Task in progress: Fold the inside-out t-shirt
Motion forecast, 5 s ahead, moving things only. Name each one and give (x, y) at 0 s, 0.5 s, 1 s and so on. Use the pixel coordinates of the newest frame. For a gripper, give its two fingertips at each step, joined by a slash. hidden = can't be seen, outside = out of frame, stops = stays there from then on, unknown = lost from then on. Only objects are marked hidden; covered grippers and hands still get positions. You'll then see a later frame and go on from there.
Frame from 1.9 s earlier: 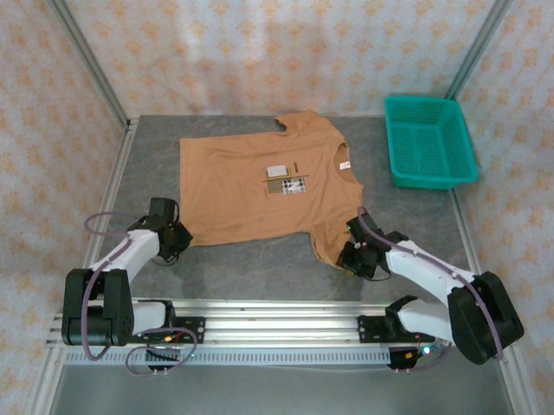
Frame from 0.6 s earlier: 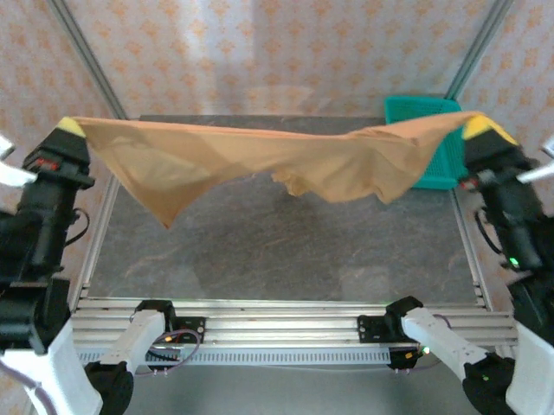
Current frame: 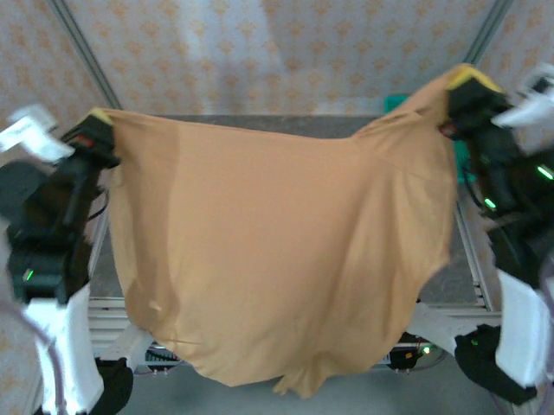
orange t-shirt: (281, 238) (284, 225) (285, 216) (283, 212) (282, 210) (282, 210) (282, 210) (282, 210) (283, 209) (282, 206) (280, 197)
robot's left gripper: (97, 110)/(98, 110) (176, 146)/(177, 146) (195, 152)/(195, 152) (186, 139)/(199, 130) (209, 144)/(224, 136) (211, 163)/(225, 155) (212, 168)/(226, 160) (212, 168)/(226, 161) (212, 177)/(225, 169) (215, 179)/(228, 171) (205, 163)/(217, 154)
robot's right gripper: (460, 68)/(461, 68) (351, 99)/(351, 99) (338, 117)/(339, 118) (323, 82)/(342, 92) (321, 107)/(331, 114) (317, 132)/(324, 141) (312, 131)/(316, 135) (310, 129)/(310, 129) (292, 112)/(307, 129) (320, 145)/(341, 162) (321, 141)/(340, 157)

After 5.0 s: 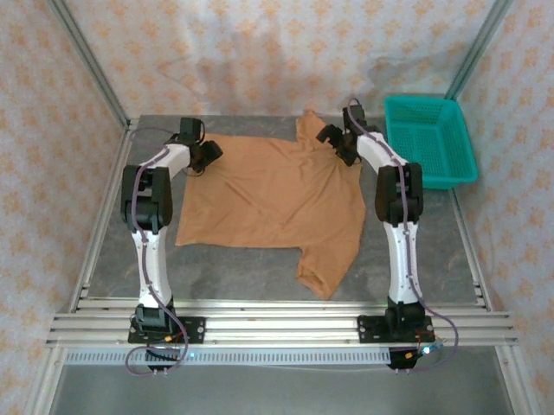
orange t-shirt: (280, 197) (282, 184) (282, 184) (282, 184) (282, 184) (282, 184) (281, 184) (278, 184) (277, 192) stops
robot's left gripper: (205, 164)/(217, 155) (199, 162)/(212, 153) (179, 204)/(189, 197) (184, 234)/(189, 229) (187, 233)/(187, 233) (183, 223)/(183, 223) (183, 224)/(184, 224) (170, 208)/(171, 207) (171, 232)/(172, 231) (175, 228)/(176, 227) (179, 208)/(179, 207)
robot's right gripper: (321, 142)/(340, 158) (322, 129)/(340, 146) (334, 158)/(357, 175) (337, 212)/(362, 225) (340, 228)/(358, 237) (333, 264)/(343, 270) (331, 267)/(336, 270) (345, 226)/(345, 226) (359, 259)/(360, 259) (348, 217)/(348, 217) (346, 184)/(346, 184)

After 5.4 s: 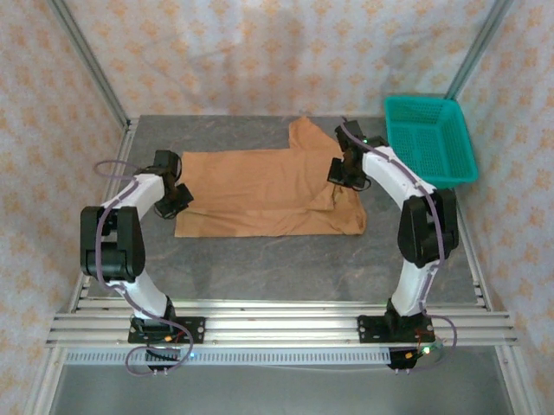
robot's left gripper: (180, 208)/(181, 208) (165, 196)/(184, 187) (185, 213)/(202, 201) (185, 212)/(202, 201) (185, 212)/(202, 201) (185, 212)/(202, 201) (187, 216)/(204, 206) (183, 228)/(198, 217) (180, 232)/(195, 220) (175, 230)/(190, 218) (191, 223)/(206, 213)
robot's right gripper: (339, 183)/(340, 183) (329, 166)/(342, 170) (323, 198)/(334, 205) (323, 202)/(333, 209) (328, 206)/(328, 207) (321, 187)/(322, 187) (305, 174)/(320, 179) (315, 198)/(332, 204) (306, 183)/(323, 190) (301, 169)/(317, 177) (299, 169)/(321, 178)

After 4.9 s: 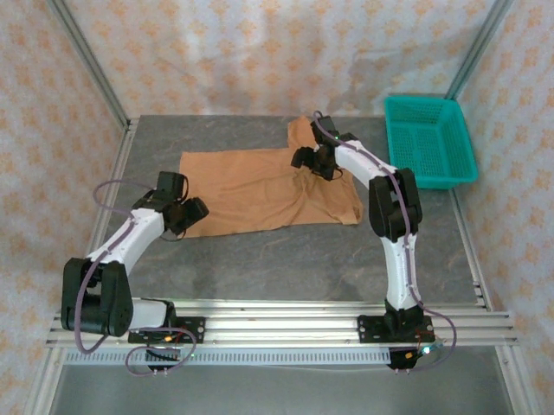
orange t-shirt: (273, 185) (273, 186) (278, 197) (283, 204) (283, 204) (283, 204) (282, 204) (282, 204) (282, 205) (281, 205) (280, 214)
robot's left gripper: (186, 223)/(202, 212) (188, 228)/(202, 217) (181, 241)/(195, 230) (175, 178)/(189, 168) (186, 166)/(197, 160) (189, 170)/(197, 166) (192, 169)/(194, 167) (195, 168)/(197, 167) (195, 167)/(196, 167) (194, 167)/(195, 167) (190, 175)/(190, 174)
robot's right gripper: (297, 166)/(317, 175) (316, 203)/(338, 213) (336, 236)/(358, 248) (335, 158)/(358, 171) (315, 118)/(334, 128) (319, 126)/(329, 135) (316, 133)/(318, 135) (321, 133)/(322, 134) (326, 141)/(326, 142) (330, 136)/(331, 136) (346, 157)/(346, 158)

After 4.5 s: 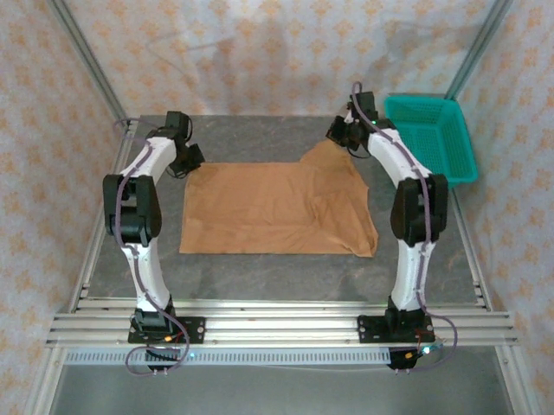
orange t-shirt: (281, 205) (280, 214) (281, 220) stops
robot's left gripper: (194, 167)/(195, 167) (190, 175)/(190, 175) (188, 197)/(190, 196) (179, 206)/(193, 200) (205, 196)/(217, 190) (189, 200)/(204, 195) (183, 202)/(198, 196) (182, 200)/(196, 195) (182, 205)/(196, 200) stops
robot's right gripper: (331, 135)/(331, 136) (346, 158)/(346, 158) (350, 195)/(351, 195) (352, 205)/(363, 212) (328, 205)/(342, 210) (336, 209)/(337, 209) (321, 239)/(330, 241) (325, 209)/(333, 211) (322, 223)/(335, 225) (322, 238)/(326, 239) (311, 247)/(326, 250)

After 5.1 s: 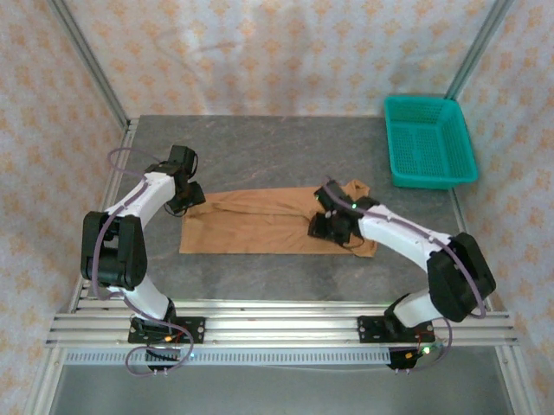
robot's left gripper: (184, 206)/(197, 201) (184, 206)/(198, 201) (185, 206)/(198, 201) (185, 206)/(198, 201) (184, 207)/(198, 202) (186, 200)/(197, 196) (183, 200)/(197, 195) (180, 201)/(192, 197) (189, 200)/(190, 199) (191, 198)/(192, 198) (184, 220)/(185, 219)
robot's right gripper: (314, 233)/(328, 236) (338, 217)/(352, 219) (344, 227)/(350, 228) (347, 246)/(350, 246) (340, 223)/(351, 226) (323, 206)/(334, 209) (318, 202)/(328, 205) (317, 202)/(327, 205) (317, 201)/(326, 204) (312, 202)/(320, 205) (268, 203)/(275, 206)

